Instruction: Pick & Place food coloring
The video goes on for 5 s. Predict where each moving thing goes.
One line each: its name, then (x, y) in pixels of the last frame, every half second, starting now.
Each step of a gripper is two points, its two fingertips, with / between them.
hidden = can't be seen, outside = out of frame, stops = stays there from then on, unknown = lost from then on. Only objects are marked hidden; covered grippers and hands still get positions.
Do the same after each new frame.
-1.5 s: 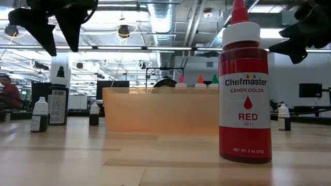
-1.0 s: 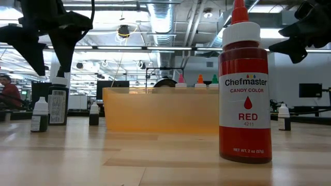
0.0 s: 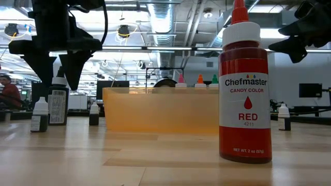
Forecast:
black food coloring bottle with black tip: (58, 99) (58, 99) (58, 99) (58, 99) (58, 99) (59, 99) (65, 89) (81, 65) (125, 43) (144, 44) (158, 76)
robot's left gripper: (50, 89)/(72, 91) (51, 89)/(71, 91) (52, 89)/(70, 91) (55, 89)/(67, 90) (60, 88)/(68, 89) (60, 88)/(68, 89) (61, 87)/(69, 88) (87, 57)/(92, 56) (129, 36)/(134, 31) (145, 38)/(150, 33) (164, 63)/(171, 60)

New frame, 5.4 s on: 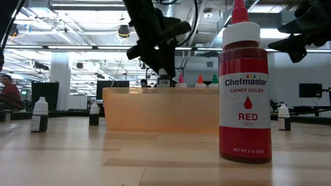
black food coloring bottle with black tip: (164, 91) (166, 99) (163, 103) stops
robot's left gripper: (167, 78)/(174, 77) (169, 84)/(175, 84) (166, 87)/(172, 87) (164, 90)/(170, 90) (166, 89)/(173, 89) (165, 89)/(172, 89) (165, 89)/(172, 89) (163, 89)/(174, 89) (158, 71)/(168, 71) (154, 67)/(166, 64) (142, 61)/(155, 58)

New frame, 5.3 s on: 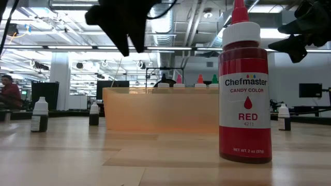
robot's left gripper: (127, 56)/(139, 53) (94, 46)/(104, 44) (89, 47)/(101, 50) (102, 52)/(113, 56) (98, 62)/(108, 67) (76, 75)/(87, 74) (76, 82)/(86, 81) (78, 82)/(85, 81) (108, 79)/(114, 75) (97, 67)/(99, 56) (87, 47)/(82, 32)
robot's right gripper: (277, 33)/(269, 47) (277, 33)/(269, 46) (277, 33)/(269, 46) (277, 32)/(268, 46) (277, 32)/(268, 46) (275, 33)/(267, 47) (274, 34)/(267, 47) (273, 28)/(266, 43) (271, 17)/(262, 32) (257, 2)/(248, 16) outside/(230, 9)

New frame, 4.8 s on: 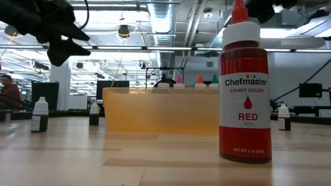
red Chefmaster food coloring bottle: (244, 90) (244, 90) (244, 90) (244, 90) (245, 89) (247, 89) (237, 89) (225, 90) (208, 91) (207, 91) (205, 90)
robot's left gripper: (91, 52)/(89, 39) (78, 38)/(67, 21) (56, 23)/(34, 1) (36, 11)/outside (38, 10)/outside (36, 9)/outside (32, 8)/outside (30, 7)/outside (30, 8)/outside (30, 11)/outside (30, 11)/outside
robot's right gripper: outside/(236, 12) outside/(228, 2) outside outside/(244, 15) (263, 28)/(234, 57) (283, 56)/(243, 83) (266, 98)/(236, 114) (244, 92)/(224, 110) (207, 85)/(206, 108) (206, 86)/(205, 108) (202, 87)/(203, 108)

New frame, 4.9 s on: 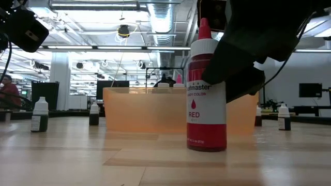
red Chefmaster food coloring bottle: (206, 91) (200, 84) (193, 77) (171, 35) (155, 8) (133, 16) (137, 41) (141, 50) (141, 71) (143, 81) (142, 98)
robot's right gripper: (205, 86)/(204, 108) (196, 92)/(198, 105) (199, 93)/(199, 104) (173, 32)/(175, 54) outside/(162, 22) (126, 11)/(133, 25) (134, 44)/(141, 51) (138, 56)/(145, 60) (137, 80)/(144, 81) (139, 79)/(146, 80) (134, 103)/(142, 102)

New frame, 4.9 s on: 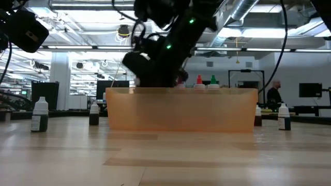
robot's left gripper: (31, 13)/outside (31, 15)/outside (31, 16)/outside (31, 16)/outside (31, 16)/outside (31, 16)/outside (31, 16)/outside (31, 16)/outside (31, 18)/outside (31, 19)/outside (33, 21)/outside
robot's right gripper: (138, 101)/(145, 100) (136, 99)/(143, 98) (135, 100)/(143, 99) (133, 100)/(145, 99) (133, 97)/(144, 96) (133, 84)/(144, 85) (133, 67)/(143, 70) (135, 40)/(142, 48) (129, 70)/(135, 74) (135, 81)/(139, 83) (137, 85)/(142, 86)

